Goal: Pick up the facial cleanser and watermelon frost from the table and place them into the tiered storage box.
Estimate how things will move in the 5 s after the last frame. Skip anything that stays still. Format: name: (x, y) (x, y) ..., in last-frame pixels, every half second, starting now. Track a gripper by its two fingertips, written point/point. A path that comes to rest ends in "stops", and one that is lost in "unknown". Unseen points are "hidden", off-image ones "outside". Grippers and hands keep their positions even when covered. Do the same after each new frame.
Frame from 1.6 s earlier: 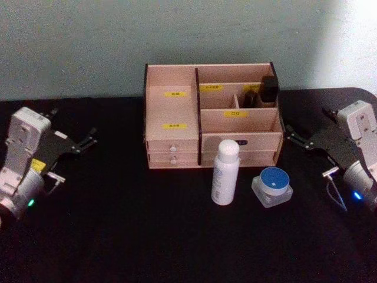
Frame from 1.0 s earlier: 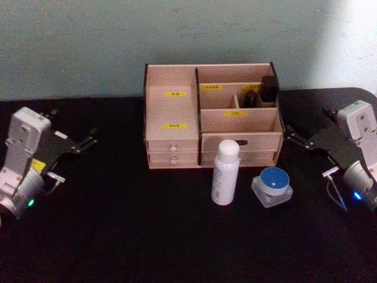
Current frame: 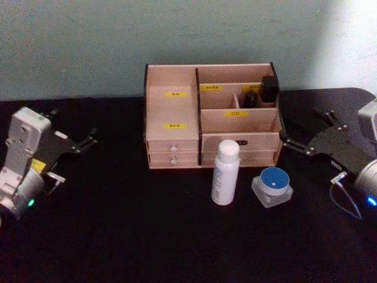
white cleanser bottle: (226, 173) (226, 173) (226, 173) (226, 173) (226, 173) (226, 173) (226, 172) (226, 172) (227, 171) (227, 164) (230, 141)
robot's right gripper: (282, 133)/(315, 110) (258, 162)/(284, 134) (240, 183)/(260, 153) (227, 187)/(245, 159) (220, 183)/(237, 155) (213, 181)/(231, 155) (213, 177)/(231, 152) (213, 176)/(231, 152) (216, 172)/(227, 156) (215, 171)/(226, 156) (221, 137)/(232, 121)

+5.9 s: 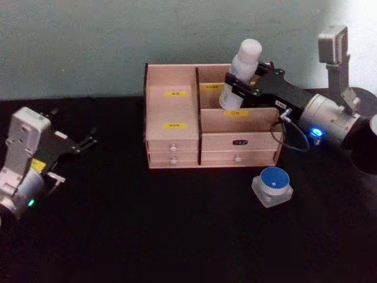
white cleanser bottle: (240, 75) (233, 72) (229, 73) (228, 83) (227, 89) (227, 90) stops
robot's right gripper: (229, 75)/(244, 63) (222, 71)/(237, 60) (218, 72)/(232, 61) (217, 82)/(231, 71) (216, 88)/(231, 78) (216, 89)/(232, 77) (213, 92)/(236, 75) (221, 81)/(246, 62) (244, 99)/(269, 79) (268, 147)/(292, 125) (273, 174)/(298, 152)

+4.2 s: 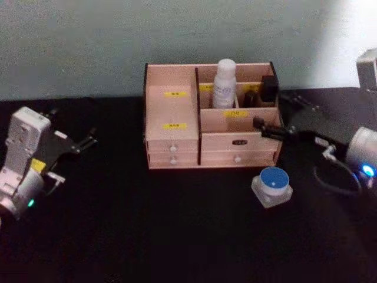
clear jar with blue lid: (272, 187) (272, 187) (272, 187) (272, 187) (272, 187) (272, 187) (272, 187) (272, 187) (270, 187) (269, 187) (251, 173)
robot's right gripper: (254, 115)/(279, 95) (273, 161)/(298, 139) (273, 179)/(297, 157) (270, 187)/(293, 166) (267, 191)/(289, 169) (264, 191)/(286, 170) (264, 190)/(286, 169) (265, 189)/(284, 170) (266, 187)/(282, 171) (266, 188)/(281, 172) (251, 177)/(265, 159)

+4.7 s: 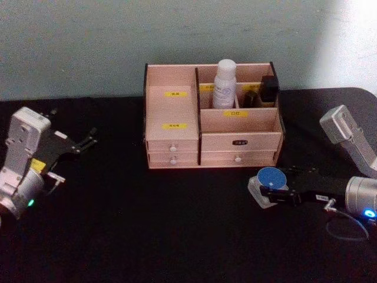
clear jar with blue lid: (268, 187) (239, 163) (211, 138) (190, 119) (179, 109) (172, 103) (172, 103) (171, 104) (171, 108) stops
robot's right gripper: (263, 188)/(278, 171) (234, 163)/(248, 145) (202, 134)/(216, 115) (183, 121)/(196, 102) (171, 109)/(184, 90) (166, 103)/(180, 86) (166, 103)/(180, 87) (166, 103)/(180, 87) (164, 107)/(183, 84) (164, 105)/(183, 82) (180, 102)/(201, 76)

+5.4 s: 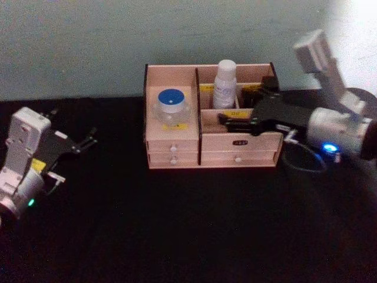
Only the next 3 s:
robot's right gripper: (219, 115)/(242, 90) (304, 91)/(340, 77) (326, 118)/(364, 113) (322, 133)/(359, 128) stops

